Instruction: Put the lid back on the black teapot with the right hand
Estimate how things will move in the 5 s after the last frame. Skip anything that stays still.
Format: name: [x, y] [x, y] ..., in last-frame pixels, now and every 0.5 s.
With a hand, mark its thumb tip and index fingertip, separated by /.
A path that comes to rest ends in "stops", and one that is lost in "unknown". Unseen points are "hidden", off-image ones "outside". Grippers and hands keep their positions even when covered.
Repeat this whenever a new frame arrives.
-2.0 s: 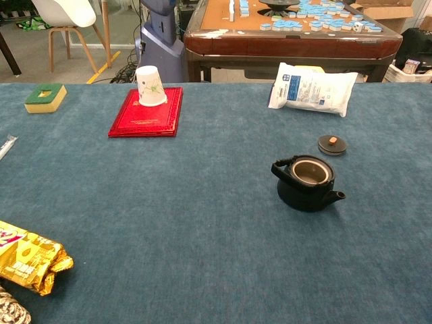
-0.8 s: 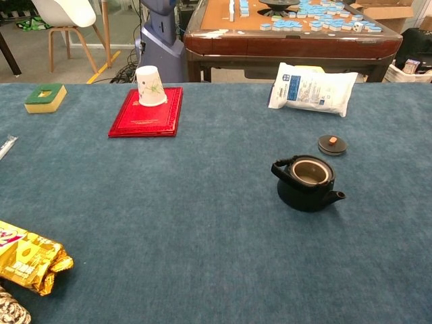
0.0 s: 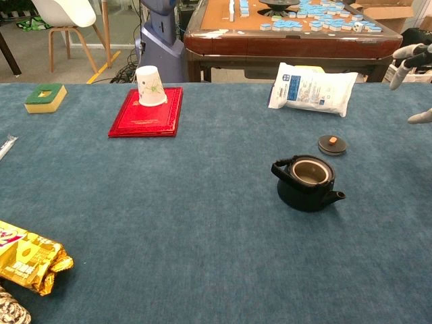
right robot hand: [409, 121]/[392, 88] [375, 125]/[361, 97] [365, 138]/[350, 110] [358, 142]/[345, 116] [346, 149]/[333, 122] [338, 154]/[325, 126] [334, 156]/[322, 129] [333, 157]/[320, 130] [332, 158]/[320, 131] [334, 159]/[323, 135] [333, 159]/[323, 136]

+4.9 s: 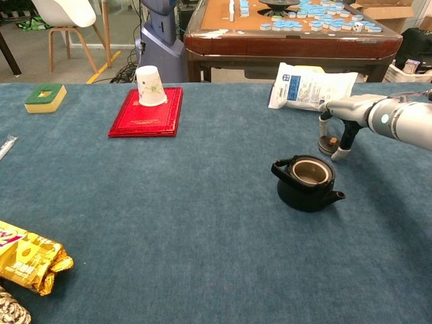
black teapot lid with wooden knob: [332, 146] [333, 146] [331, 147] [328, 142] [322, 137] [316, 133] [312, 135] [317, 143] [325, 150] [325, 153] [322, 160]
right robot hand: [333, 159]/[323, 136] [333, 159]/[324, 137] [330, 159]/[323, 138] [327, 155]/[319, 133] [322, 150]/[314, 127] [318, 147]/[308, 123] [315, 151]/[302, 124] [320, 161]/[305, 131] [328, 169]/[313, 137] [328, 171]/[313, 140] [325, 178]/[310, 147]

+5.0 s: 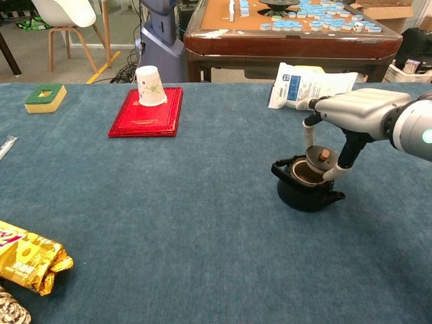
black teapot lid with wooden knob: [322, 160] [319, 159] [314, 165] [312, 167] stops
right robot hand: [325, 178]/[310, 147] [321, 178]/[307, 147] [322, 173]/[301, 135] [323, 164]/[305, 130] [333, 165]/[322, 139] [342, 172]/[333, 148] [341, 167]/[332, 145] [335, 161]/[324, 137] [335, 169]/[324, 143] [335, 176]/[325, 151] [334, 181]/[324, 158]

